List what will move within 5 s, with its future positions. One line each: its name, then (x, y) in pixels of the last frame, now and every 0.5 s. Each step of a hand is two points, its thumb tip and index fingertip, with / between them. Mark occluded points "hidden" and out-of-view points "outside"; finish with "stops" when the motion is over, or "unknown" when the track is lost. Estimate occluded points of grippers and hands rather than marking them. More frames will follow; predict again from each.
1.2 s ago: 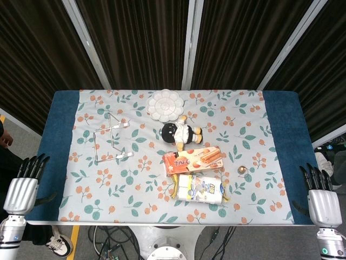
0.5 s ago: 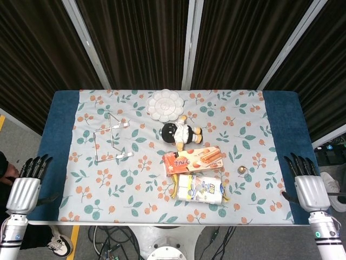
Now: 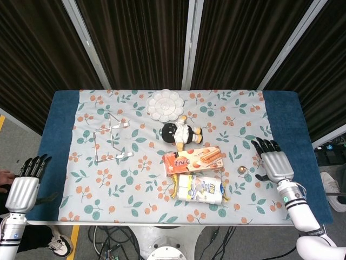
small golden bell: (242, 170) (242, 170) (242, 170) (242, 170) (242, 170) (242, 170) (242, 170) (242, 170) (242, 169) (247, 160) (250, 158)
left hand: (58, 193)/(51, 157) (58, 194)/(52, 158) (59, 196)/(53, 159) (59, 196)/(54, 160) (59, 196)/(54, 160) (59, 197)/(54, 160) (59, 197)/(54, 161) (60, 198)/(54, 161) (61, 198)/(55, 162) (63, 198)/(57, 162) (64, 198)/(58, 162)
right hand: (255, 175)/(251, 141) (247, 175)/(243, 157) (246, 172)/(243, 160) (244, 171)/(242, 163) (243, 170)/(242, 165) (244, 170)/(243, 166) (244, 170)/(243, 167) (244, 170)/(244, 167) (245, 168)/(244, 166) (250, 161)/(249, 158) (254, 158)/(253, 156)

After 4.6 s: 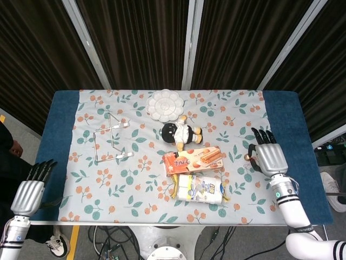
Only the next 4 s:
small golden bell: (248, 158) (251, 158) (256, 158) (254, 160) (246, 170) (243, 171) stops
left hand: (63, 198)/(57, 161) (64, 198)/(58, 162) (63, 198)/(57, 162) (63, 198)/(57, 162) (63, 198)/(56, 162) (61, 198)/(54, 162) (60, 198)/(53, 162) (58, 197)/(52, 160) (55, 196)/(49, 158)
right hand: (251, 159)/(250, 157) (255, 158)/(254, 156) (258, 160)/(257, 158) (257, 160)/(256, 158) (249, 169)/(247, 167) (246, 172)/(244, 170) (245, 173)/(241, 160) (260, 178)/(259, 146) (281, 185)/(287, 148)

